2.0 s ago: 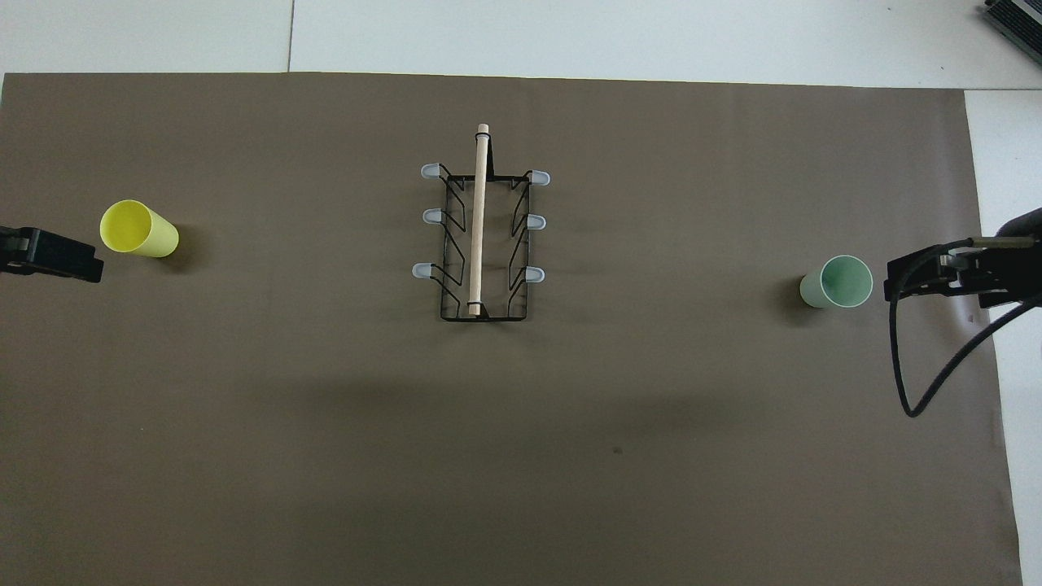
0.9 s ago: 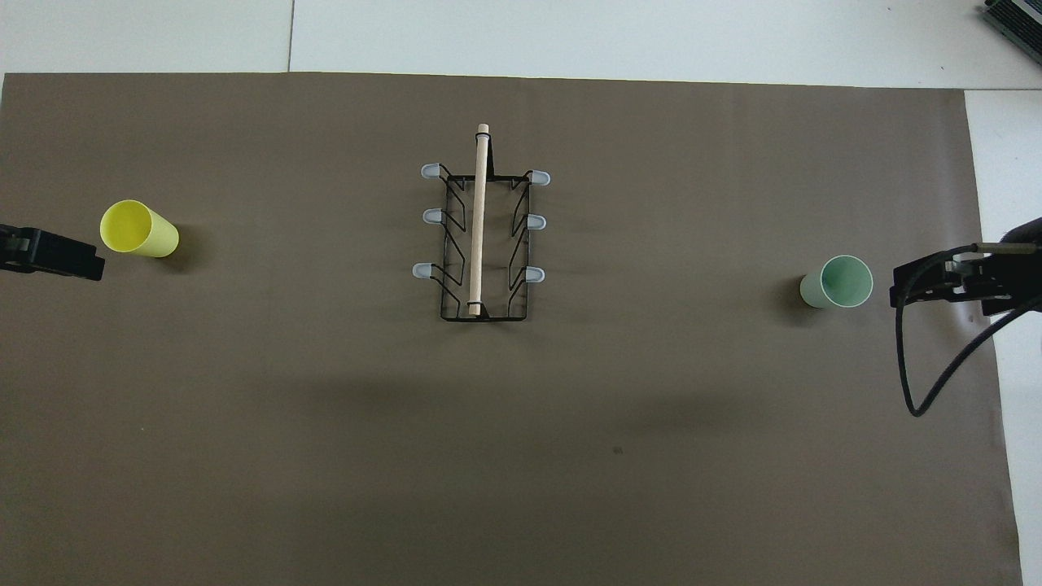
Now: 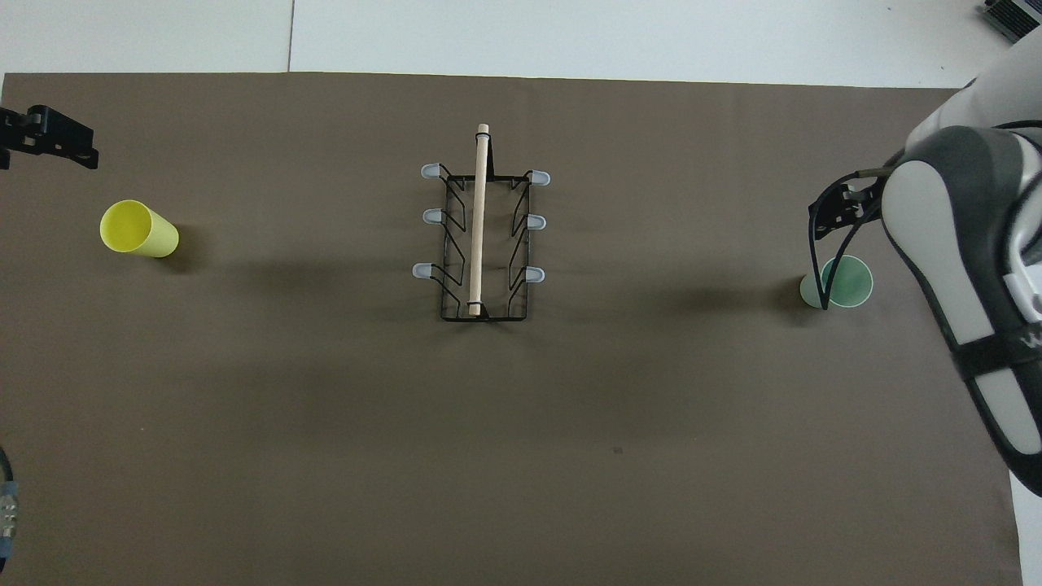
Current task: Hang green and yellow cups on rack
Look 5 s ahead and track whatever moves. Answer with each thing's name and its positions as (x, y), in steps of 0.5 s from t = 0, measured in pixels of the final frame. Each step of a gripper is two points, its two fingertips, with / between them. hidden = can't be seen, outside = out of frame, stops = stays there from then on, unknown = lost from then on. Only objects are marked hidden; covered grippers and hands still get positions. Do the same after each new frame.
yellow cup: (138, 228) (138, 228) (138, 228) (138, 228) (138, 228) (138, 228) (143, 222) (143, 221) (153, 225) (159, 223) (144, 200)
green cup: (837, 282) (837, 282) (837, 282) (837, 282) (837, 282) (837, 282) (844, 282) (845, 282) (843, 283) (843, 276) (820, 258)
robot's left gripper: (87, 160)/(4, 161) (94, 147)/(28, 173) (89, 151)/(47, 201) (64, 148)/(58, 209) (69, 178)/(87, 230) (91, 211)/(118, 255) (128, 209)/(161, 249) (134, 206)/(170, 246) (151, 215)/(187, 256) (164, 213)/(190, 243) (139, 184)/(169, 217)
robot's right gripper: (893, 229)/(823, 232) (825, 220)/(772, 254) (820, 232)/(799, 287) (806, 246)/(810, 304) (802, 251)/(820, 305) (808, 252)/(825, 306) (820, 249)/(838, 303) (828, 256)/(847, 309) (836, 261)/(848, 300) (827, 258)/(831, 300) (825, 236)/(821, 282)

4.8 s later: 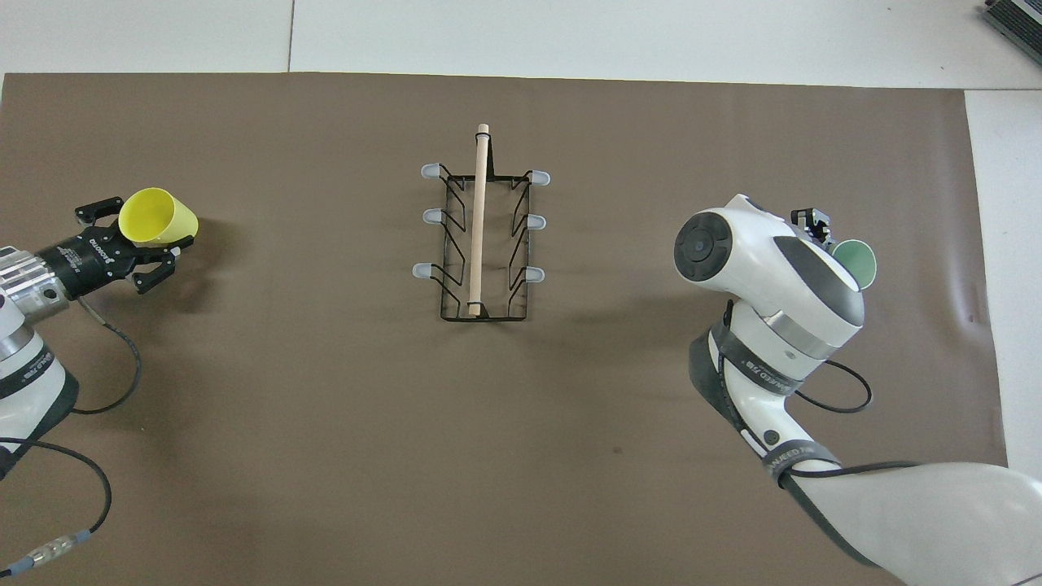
yellow cup: (158, 216) (125, 179) (149, 166) (200, 171) (280, 199) (333, 223) (340, 235) (353, 245) (369, 242) (395, 253) (414, 272)
green cup: (845, 265) (786, 247) (741, 228) (698, 207) (662, 206) (627, 232) (584, 251) (562, 252) (548, 247) (540, 248) (538, 252)
robot's left gripper: (160, 203)/(187, 234) (122, 158)/(153, 196) (136, 128)/(159, 177) (189, 127)/(191, 180) (279, 153)/(259, 200) (332, 184)/(297, 221) (357, 205)/(316, 239) (361, 217)/(321, 252) (369, 204)/(333, 238) (410, 224)/(373, 255) (419, 244)/(382, 274)
robot's right gripper: (832, 244)/(831, 288) (797, 231)/(787, 276) (759, 216)/(742, 260) (704, 194)/(683, 238) (655, 188)/(632, 231) (626, 217)/(602, 262) (583, 229)/(555, 271) (564, 226)/(536, 267) (548, 223)/(520, 263) (537, 230)/(509, 270) (541, 231)/(512, 269)

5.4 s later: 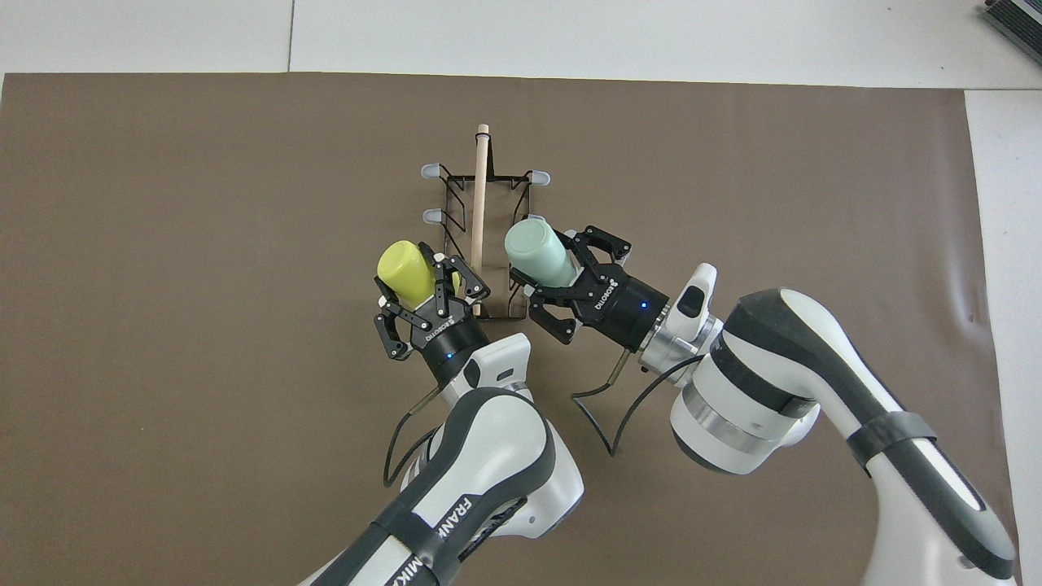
green cup: (539, 252) (527, 254) (526, 259) (523, 266) (529, 275) stops
robot's left gripper: (429, 245)/(382, 284) (441, 232)/(386, 277) (358, 183)/(290, 227) (262, 164)/(180, 191) (221, 170)/(136, 187) (162, 193)/(79, 194) (94, 191)/(3, 184) (115, 239)/(24, 228) (116, 254)/(28, 242) (117, 266)/(28, 254) (113, 268)/(24, 257)
robot's right gripper: (541, 233)/(512, 271) (532, 232)/(503, 271) (530, 236)/(502, 275) (524, 246)/(498, 284) (537, 244)/(503, 291) (544, 233)/(505, 286) (600, 201)/(557, 255) (732, 161)/(697, 223) (812, 170)/(779, 232) (843, 167)/(796, 225) (896, 196)/(829, 244)

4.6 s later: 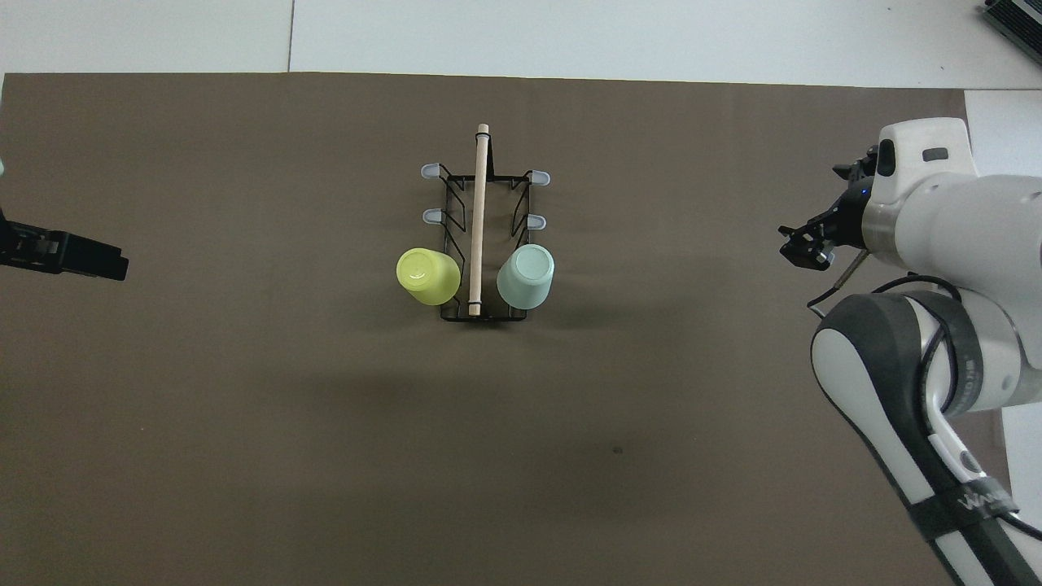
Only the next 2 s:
robot's right gripper: (839, 173)/(788, 228) (922, 208)/(848, 250) (952, 253)/(868, 265) (976, 288)/(892, 287) (980, 295)/(896, 293)

